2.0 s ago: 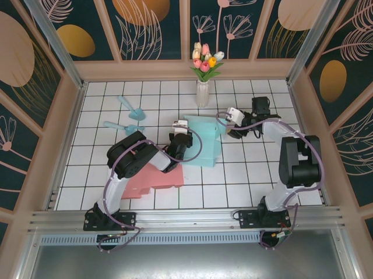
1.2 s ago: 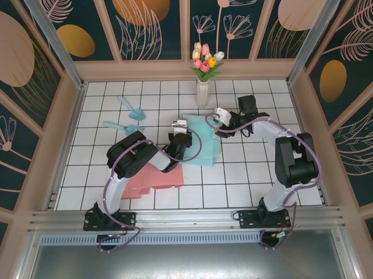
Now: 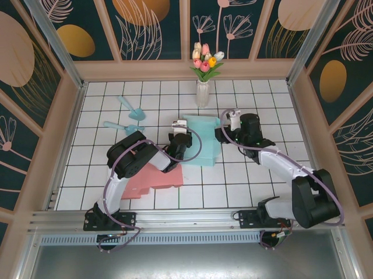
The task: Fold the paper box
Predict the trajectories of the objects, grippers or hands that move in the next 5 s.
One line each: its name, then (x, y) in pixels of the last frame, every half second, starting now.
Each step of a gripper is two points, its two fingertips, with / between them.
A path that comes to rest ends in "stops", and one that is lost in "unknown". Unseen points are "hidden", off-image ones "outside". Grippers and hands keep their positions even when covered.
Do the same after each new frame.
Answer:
teal paper box: (200, 140) (200, 140) (200, 140) (200, 140) (201, 139) (202, 138) (203, 138) (203, 138) (203, 138) (206, 141) (209, 145)
robot's left gripper: (183, 125)/(184, 125) (183, 125)/(184, 126) (183, 125)/(184, 125) (183, 125)/(184, 125) (183, 125)/(184, 126) (184, 124)/(186, 124) (185, 123)/(186, 123) (185, 123)/(186, 123) (189, 123)/(190, 123) (202, 112)/(203, 113) (206, 126)/(206, 127)
robot's right gripper: (217, 129)/(228, 126) (223, 129)/(233, 129) (216, 132)/(225, 130) (209, 134)/(216, 131) (209, 128)/(216, 127) (218, 125)/(219, 125) (214, 129)/(221, 129) (216, 123)/(226, 123) (232, 138)/(245, 137) (239, 140)/(250, 140) (247, 141)/(258, 141)

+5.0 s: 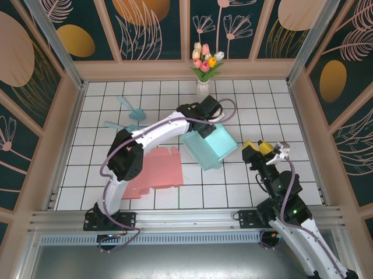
teal paper box: (209, 145) (212, 147) (215, 148) (217, 150) (217, 150) (218, 147) (219, 141) (220, 135) (202, 147) (202, 152) (205, 156)
robot's left gripper: (206, 126)/(206, 127) (211, 140)/(211, 141) (216, 127)/(217, 134) (219, 112)/(224, 122) (192, 97)/(216, 95) (208, 139)/(223, 131) (208, 141)/(214, 138) (217, 116)/(217, 116) (204, 132)/(204, 132) (198, 138)/(198, 138) (201, 140)/(201, 141)
robot's right gripper: (247, 141)/(258, 141) (248, 141)/(260, 142) (248, 141)/(260, 142) (248, 141)/(260, 142) (248, 141)/(260, 141) (248, 141)/(260, 141) (248, 141)/(260, 141) (246, 139)/(260, 140) (227, 127)/(245, 119) (231, 130)/(237, 119) (223, 137)/(225, 124)

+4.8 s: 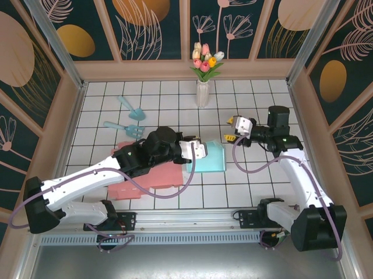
teal paper box: (205, 156) (205, 156) (205, 151) (205, 152) (203, 154) (203, 150) (202, 151) (200, 149) (200, 149) (200, 151) (199, 153)
robot's left gripper: (199, 141)/(199, 142) (200, 140)/(200, 141) (200, 141)/(200, 141) (200, 143)/(200, 144) (199, 137)/(201, 144) (152, 100)/(174, 106) (151, 118)/(167, 110) (167, 130)/(180, 120) (180, 137)/(192, 129) (185, 140)/(193, 134) (183, 146)/(191, 141)
robot's right gripper: (224, 135)/(227, 123) (218, 143)/(218, 130) (214, 145)/(213, 136) (212, 147)/(212, 140) (212, 142)/(212, 142) (214, 139)/(214, 139) (213, 140)/(213, 140) (212, 138)/(212, 138) (212, 139)/(212, 139) (214, 144)/(214, 141) (218, 150)/(218, 138)

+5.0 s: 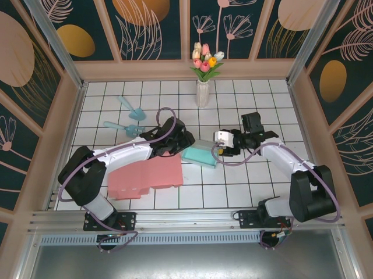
robot's left gripper: (183, 145)/(192, 140) (180, 147)/(188, 142) (179, 146)/(187, 141) (178, 150)/(186, 145) (179, 155)/(187, 151) (178, 155)/(187, 150) (182, 145)/(195, 141) (183, 146)/(195, 143) (186, 142)/(198, 142) (187, 140)/(199, 140) (182, 149)/(197, 144)
robot's right gripper: (218, 150)/(218, 138) (224, 145)/(227, 132) (225, 127)/(237, 125) (218, 147)/(233, 154) (210, 150)/(228, 157) (209, 151)/(227, 155) (209, 151)/(228, 155) (209, 147)/(228, 151) (218, 147)/(229, 150) stops

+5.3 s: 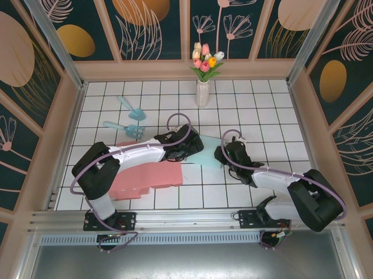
robot's left gripper: (184, 152)/(198, 146) (185, 159)/(198, 153) stops
robot's right gripper: (219, 149)/(227, 152) (219, 149)/(227, 152) (219, 149)/(227, 152) (219, 149)/(227, 153) (219, 149)/(228, 153) (222, 150)/(230, 154) (222, 157)/(230, 160) (220, 161)/(227, 164) (218, 162)/(223, 164) stops

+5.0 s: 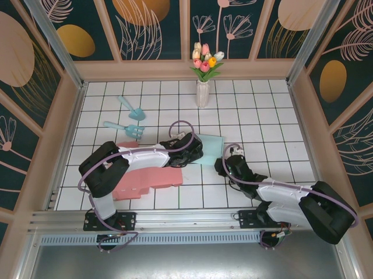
teal paper box: (206, 149) (206, 147) (206, 146) (206, 145) (207, 144) (207, 144) (207, 143) (206, 140) (206, 137) (204, 135) (201, 135)
robot's left gripper: (187, 158)/(197, 153) (187, 155)/(198, 150) (187, 152)/(198, 148) (187, 151)/(198, 147) (187, 150)/(198, 146) (188, 150)/(198, 145) (188, 150)/(198, 145) (189, 149)/(199, 144) (188, 147)/(198, 142) (186, 147)/(198, 143) (178, 139)/(190, 135)
robot's right gripper: (218, 161)/(222, 162) (218, 159)/(222, 160) (220, 160)/(224, 161) (220, 162)/(224, 163) (221, 157)/(225, 158) (225, 156)/(230, 158) (220, 152)/(225, 154) (221, 149)/(224, 150) (219, 144)/(222, 145) stops

